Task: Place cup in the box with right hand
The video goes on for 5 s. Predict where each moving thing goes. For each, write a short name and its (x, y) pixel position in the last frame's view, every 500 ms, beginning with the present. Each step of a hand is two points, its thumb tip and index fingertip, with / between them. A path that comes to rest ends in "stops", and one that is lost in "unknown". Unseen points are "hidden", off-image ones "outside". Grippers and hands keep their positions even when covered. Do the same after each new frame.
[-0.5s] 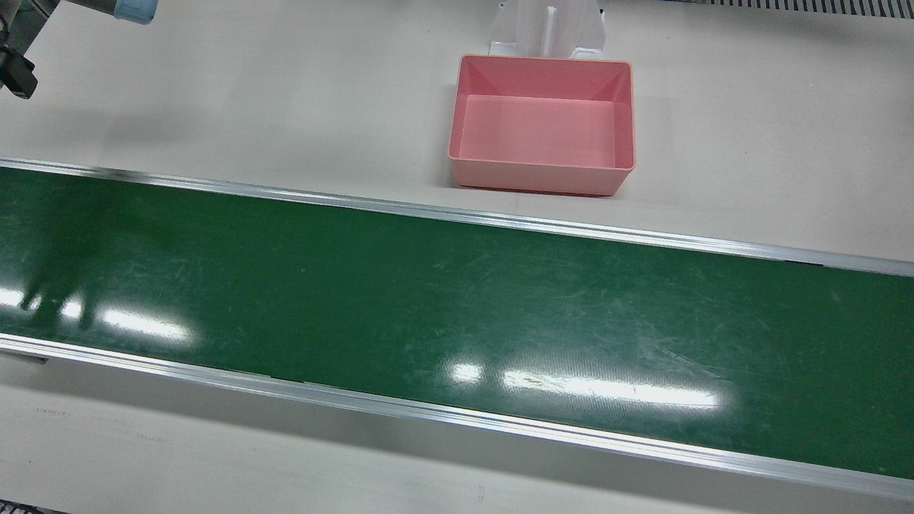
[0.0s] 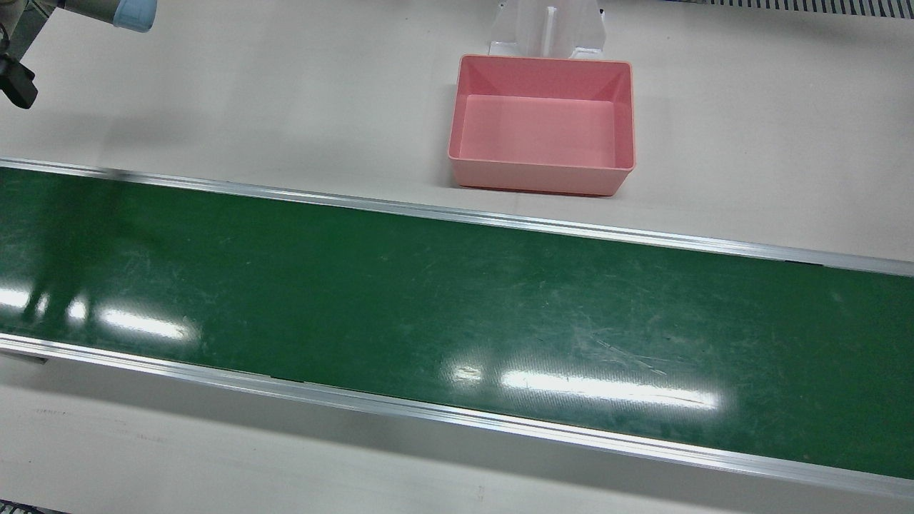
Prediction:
blue plastic cup: hidden hidden hidden hidden (909, 358) (841, 345) (766, 333) (687, 321) (608, 310) (531, 300) (454, 290)
five-fingered robot hand: outside outside outside (27, 202)/(0, 296) (32, 202)/(0, 304) (52, 194)/(0, 299) (59, 193)/(0, 298) (59, 196)/(0, 299) (60, 199)/(0, 300) (63, 204)/(0, 306) (67, 210)/(0, 314)

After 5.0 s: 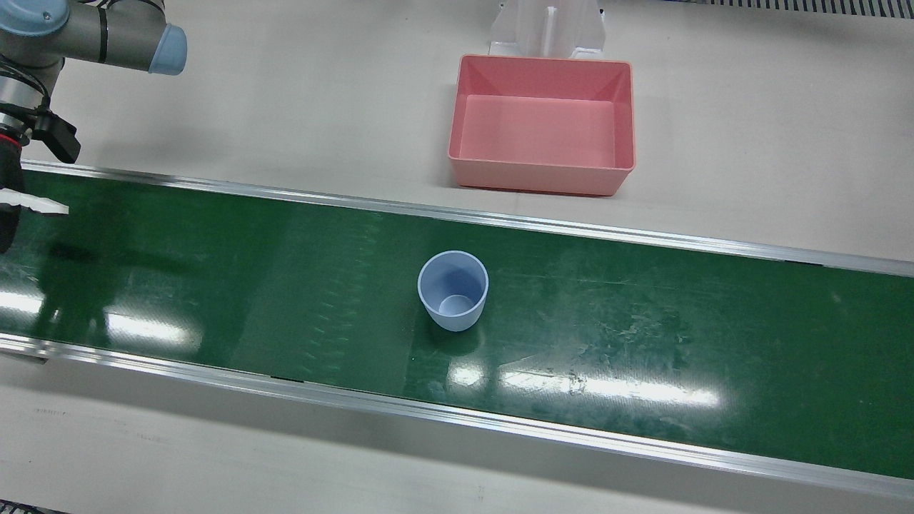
blue plastic cup: (453, 290) (382, 280) (311, 271) (245, 262) (186, 255) (126, 248) (83, 242) (49, 238) (44, 231) (141, 167) (366, 71)
five-fingered robot hand: (67, 210)/(0, 314) (74, 201)/(2, 306) (81, 192)/(3, 297) (88, 188)/(8, 295) (95, 192)/(16, 299) (99, 195)/(23, 301) (102, 215)/(56, 295) (102, 229)/(84, 282) (99, 217)/(92, 250) (191, 157)/(185, 207) (361, 48)/(412, 119)

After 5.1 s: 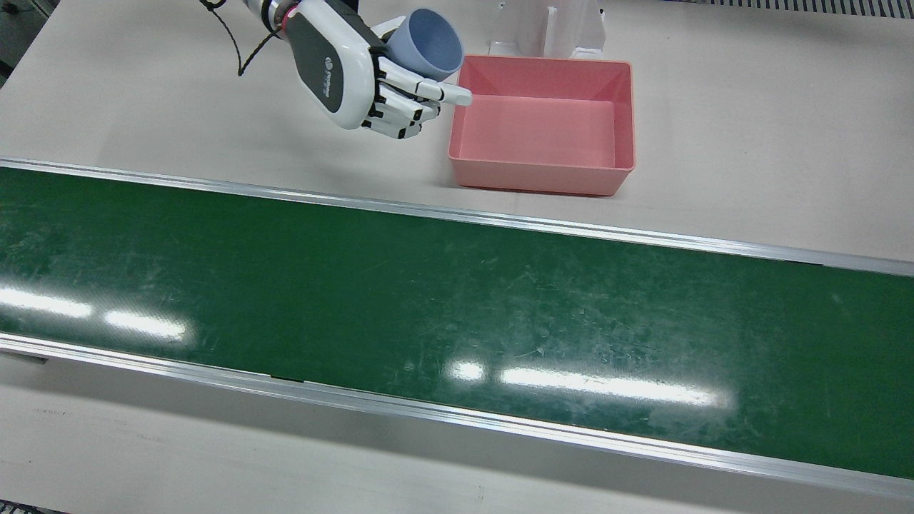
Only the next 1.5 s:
blue plastic cup: (423, 47) (450, 79) (477, 111) (498, 137)
five-fingered robot hand: (404, 20)/(470, 97) (434, 19)/(484, 90) (464, 19)/(498, 84) (488, 19)/(510, 79)

